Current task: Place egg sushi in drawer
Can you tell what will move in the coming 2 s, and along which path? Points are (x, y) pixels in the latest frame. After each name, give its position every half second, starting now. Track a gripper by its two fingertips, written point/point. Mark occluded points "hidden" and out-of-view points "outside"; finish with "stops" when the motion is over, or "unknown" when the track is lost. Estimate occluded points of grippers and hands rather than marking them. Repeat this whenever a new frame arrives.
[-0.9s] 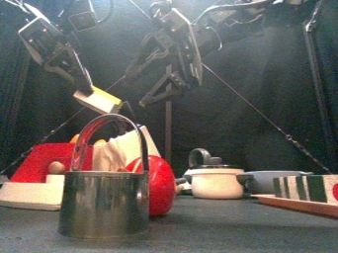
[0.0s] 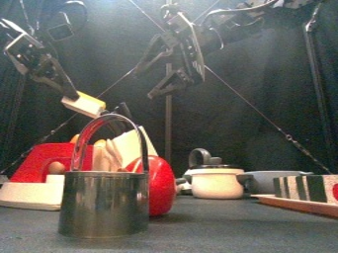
left gripper: (74, 99)/(81, 99) (71, 123)/(78, 121) (68, 146)/(74, 143) (67, 150)/(75, 148) (67, 149)/(76, 148)
right gripper: (135, 74)/(149, 97) (136, 81)/(150, 101) (136, 88)/(151, 105) (136, 90)/(151, 106) (136, 91)/(152, 107)

